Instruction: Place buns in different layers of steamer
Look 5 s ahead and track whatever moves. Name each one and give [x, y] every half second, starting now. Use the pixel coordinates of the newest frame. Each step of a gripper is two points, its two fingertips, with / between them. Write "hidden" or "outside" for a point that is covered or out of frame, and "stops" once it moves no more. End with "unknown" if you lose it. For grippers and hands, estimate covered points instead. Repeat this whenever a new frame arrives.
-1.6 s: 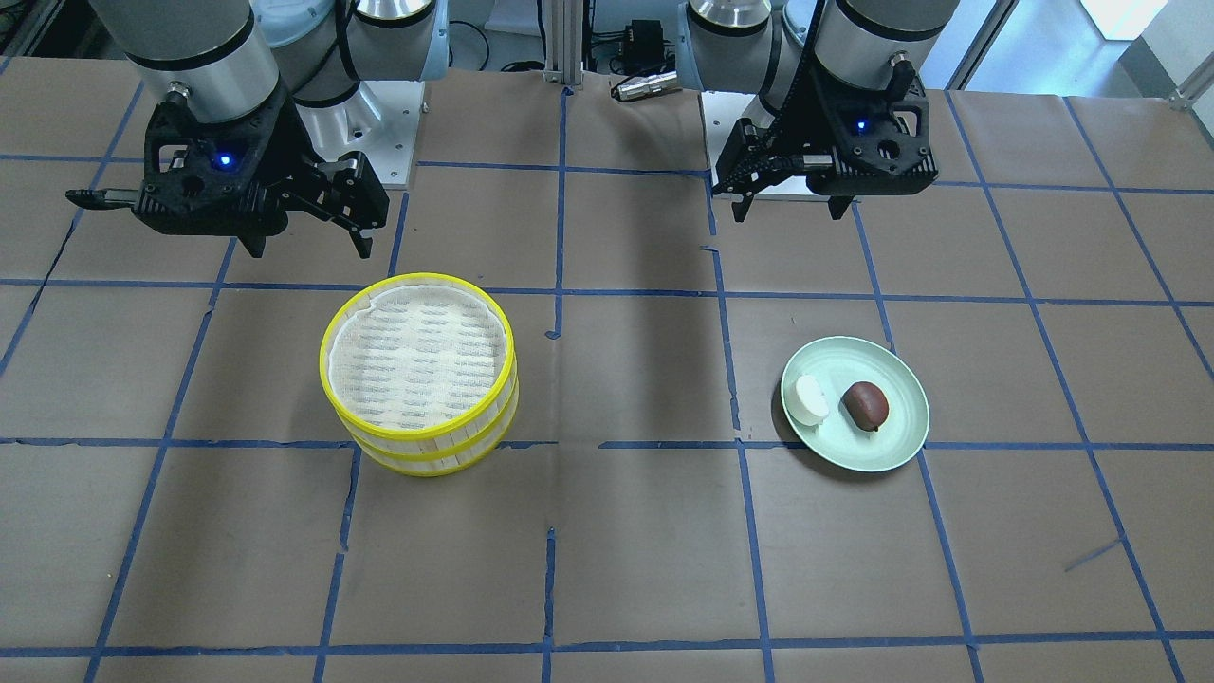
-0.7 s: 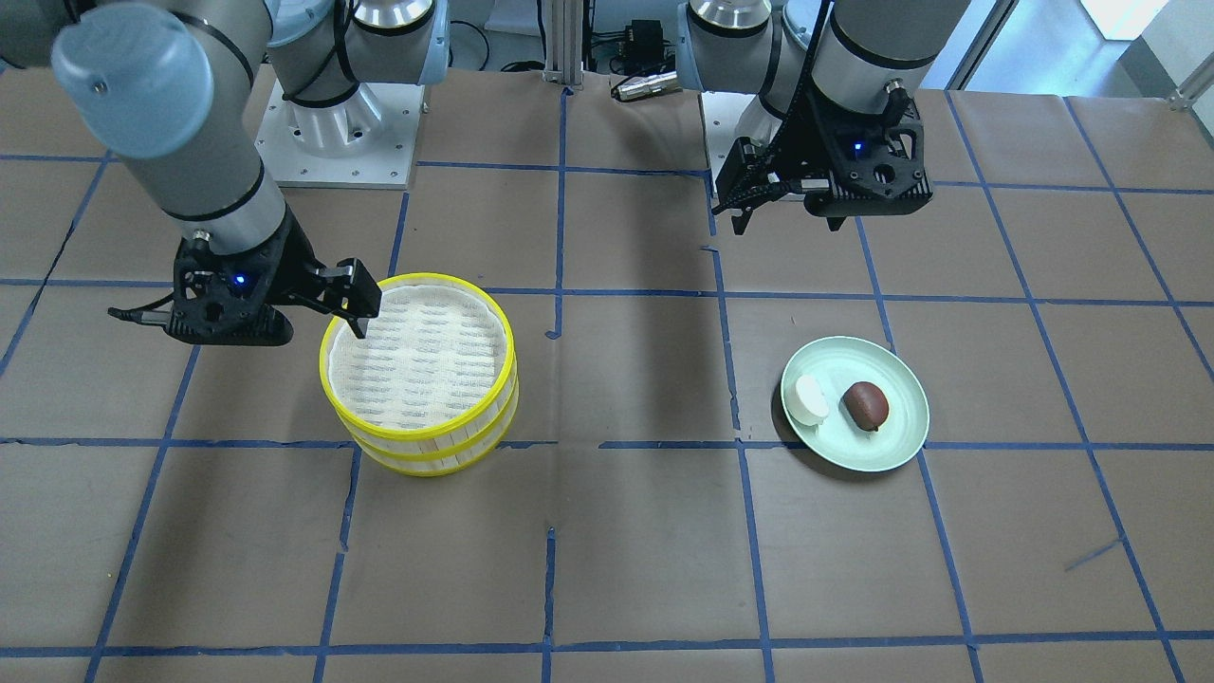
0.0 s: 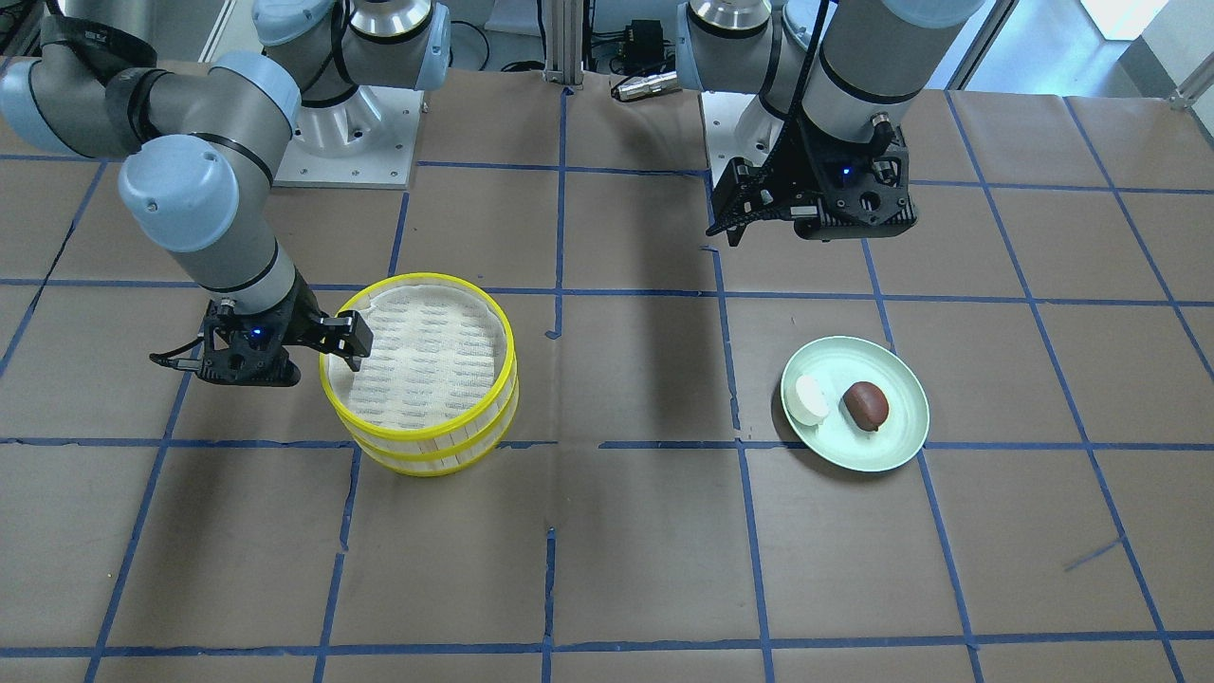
yellow-rimmed steamer layer: [419, 364] [413, 366] [407, 367] [378, 366] [285, 357] [215, 350] [189, 347] [174, 345] stops
white bun: [808, 398] [808, 398] [808, 398] [808, 398] [808, 398] [808, 398] [808, 398] [808, 398] [810, 398] [757, 392] [632, 382]
robot's left gripper: [817, 236]/[734, 240] [818, 237]/[734, 240] [818, 237]/[735, 240] [839, 265]/[757, 272] [888, 358]/[819, 369] [855, 388]/[794, 396] [836, 386]/[781, 393] [827, 390]/[780, 396] [812, 396]/[805, 397] [811, 383]/[807, 384] [627, 360]/[622, 360]
robot's right gripper: [355, 361]/[285, 359] [341, 363]/[307, 362] [325, 364]/[318, 364] [296, 357]/[289, 357] [194, 351]/[186, 351] [97, 346]/[89, 347] [77, 345]/[69, 346] [79, 345]/[72, 346] [78, 344]/[70, 345] [70, 341]/[62, 342] [68, 342]/[60, 343]

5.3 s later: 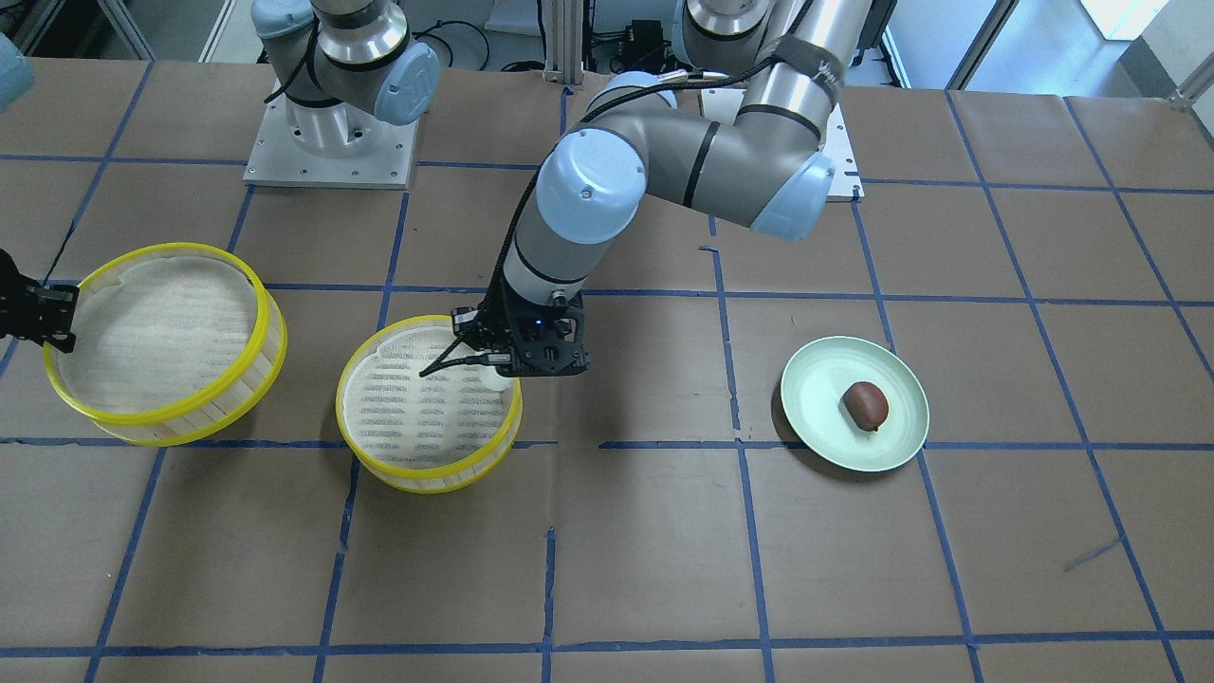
yellow-rimmed steamer layer: [165, 343] [165, 343] [167, 351] [172, 349] [178, 343] [226, 346] [344, 366] [417, 383] stops
white bun: [493, 374] [440, 367] hidden hidden hidden [453, 359] [453, 359] hidden hidden hidden hidden
robot's left gripper: [498, 356]/[493, 356] [449, 351]/[439, 350] [462, 362]/[411, 359] [463, 360]/[405, 355] [529, 374]/[459, 374] [750, 386]/[678, 395] [856, 388]/[789, 394] [870, 393]/[805, 398] stops
robot's right gripper: [68, 343]/[60, 343] [68, 343]/[60, 344] [70, 343]/[58, 344] [67, 343]/[57, 343] [65, 339]/[57, 339] [118, 339]/[110, 339] [256, 352]/[248, 352] [330, 368]/[323, 368] [334, 370]/[327, 369] [332, 366]/[325, 365] [326, 363]/[319, 362]

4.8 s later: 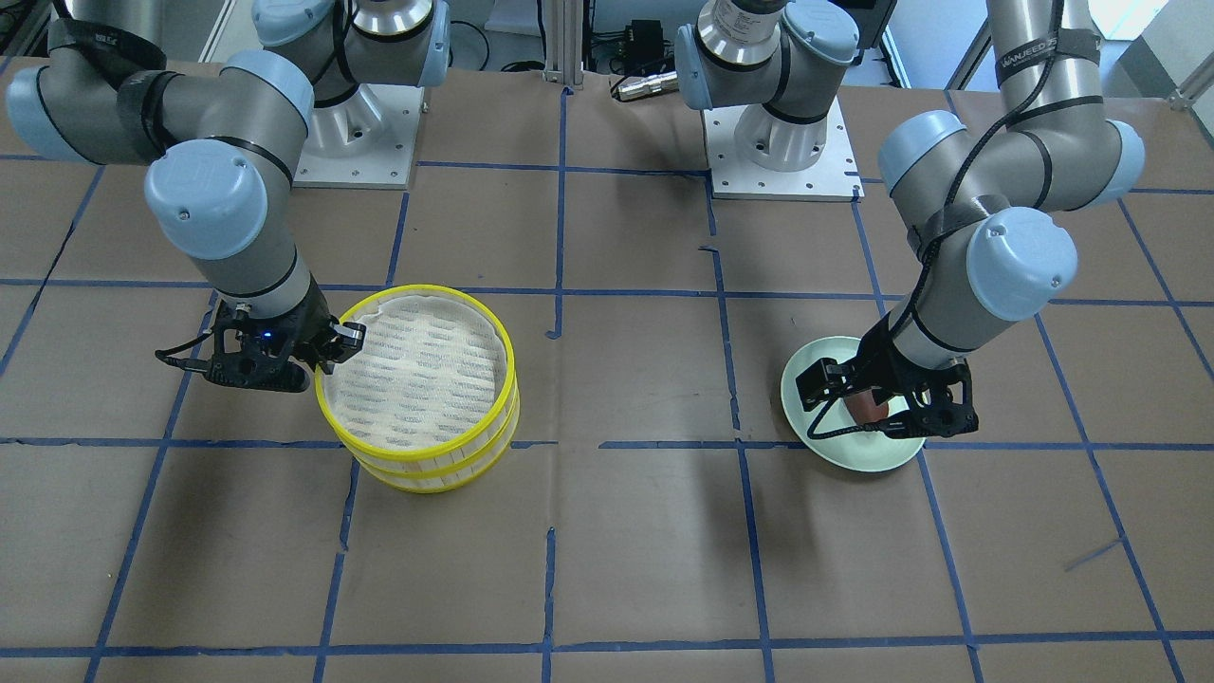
brown bun: [865, 404] [865, 404] [866, 405] [867, 405] [868, 406] [869, 408] [870, 411] [848, 411] [699, 395] [573, 381] [523, 369]
robot's left gripper: [870, 399]/[806, 404] [871, 399]/[806, 404] [873, 399]/[808, 404] [879, 395]/[814, 398] [904, 381]/[843, 383] [886, 387]/[831, 388] [887, 406]/[840, 407] [869, 410]/[862, 410] [773, 419]/[765, 420] [535, 360]/[527, 360] [432, 356]/[423, 356]
robot's right gripper: [328, 364]/[321, 363] [326, 364]/[319, 363] [345, 367]/[295, 363] [320, 365]/[241, 359] [293, 294]/[195, 287] [357, 260]/[259, 255] [346, 259]/[248, 252] [343, 257]/[246, 249] [330, 259]/[232, 250] [297, 263]/[199, 251] [301, 262]/[203, 250]

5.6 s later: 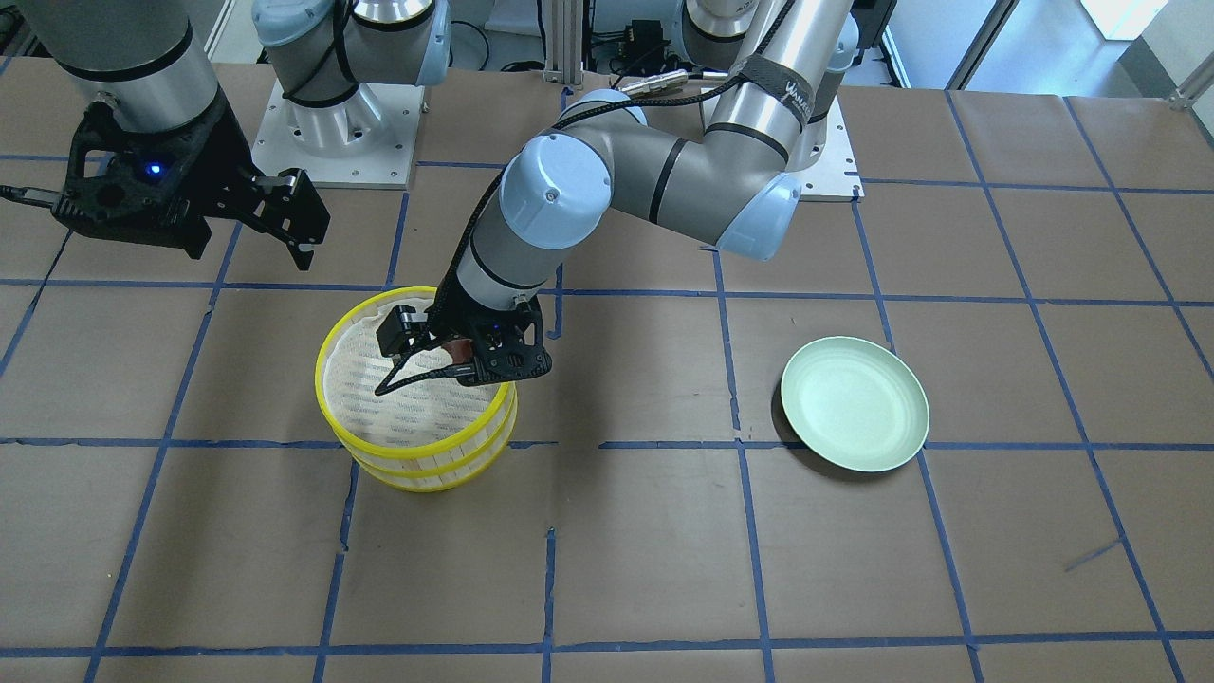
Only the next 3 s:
robot's left gripper: [469, 353]/[400, 361] [476, 352]/[403, 360] [604, 358]/[529, 373] [838, 278]/[755, 284] [882, 214]/[795, 219] [831, 227]/[749, 228] [826, 253]/[742, 253]
robot's right gripper: [303, 261]/[205, 250] [305, 260]/[208, 249] [306, 260]/[208, 249] [307, 259]/[210, 249] [316, 259]/[220, 250] [326, 254]/[230, 247] [338, 244]/[243, 239]

